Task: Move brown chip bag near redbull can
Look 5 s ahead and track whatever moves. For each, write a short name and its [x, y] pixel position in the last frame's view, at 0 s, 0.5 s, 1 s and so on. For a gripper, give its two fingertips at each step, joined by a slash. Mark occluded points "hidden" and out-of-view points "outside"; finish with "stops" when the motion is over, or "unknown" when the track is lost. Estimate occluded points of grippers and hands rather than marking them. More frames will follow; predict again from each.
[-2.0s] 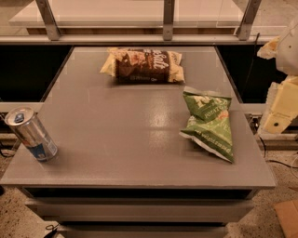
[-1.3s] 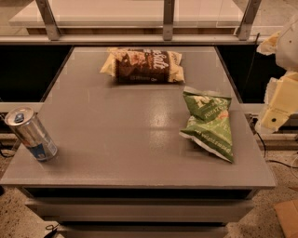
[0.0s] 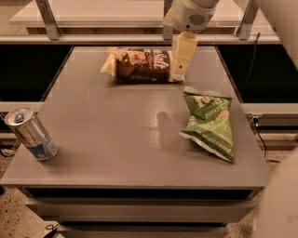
brown chip bag: [142, 66] [142, 66] [142, 66] [142, 66] [142, 66] [142, 65] [142, 62] [126, 52] [121, 50] [121, 52] [120, 57]
robot gripper with yellow fingers: [177, 79]/[165, 24] [151, 78]/[144, 30] [142, 78]/[137, 33] [141, 79]/[137, 36] [140, 80]/[137, 42] [140, 78]/[136, 47] [139, 71]/[138, 51] [124, 57]/[124, 41] [118, 55]/[119, 38] [119, 57]/[120, 40] [117, 62]/[119, 45]

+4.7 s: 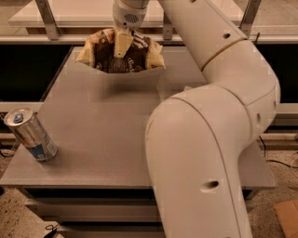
brown chip bag: [121, 53] [119, 60] [115, 69] [109, 80] [106, 87] [103, 90] [101, 94] [95, 99] [88, 106] [83, 111] [79, 116]
robot gripper with yellow fingers: [119, 58]/[121, 41] [116, 64]/[119, 47] [111, 74]/[115, 55] [103, 84]/[110, 65] [99, 90]/[108, 71] [96, 94]/[106, 74] [94, 97]/[105, 77] [87, 102]/[101, 81] [79, 107]/[95, 85] [72, 113]/[90, 90] [68, 117]/[87, 93]

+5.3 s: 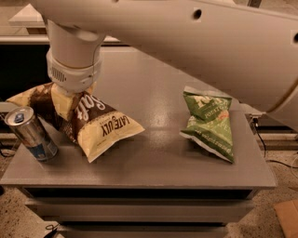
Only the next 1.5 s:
brown chip bag: [78, 118] [81, 124] [81, 130] [81, 135]
robot gripper with yellow fingers: [66, 119]/[86, 95] [63, 121]/[91, 91] [53, 124]/[98, 83] [43, 127]/[104, 77]

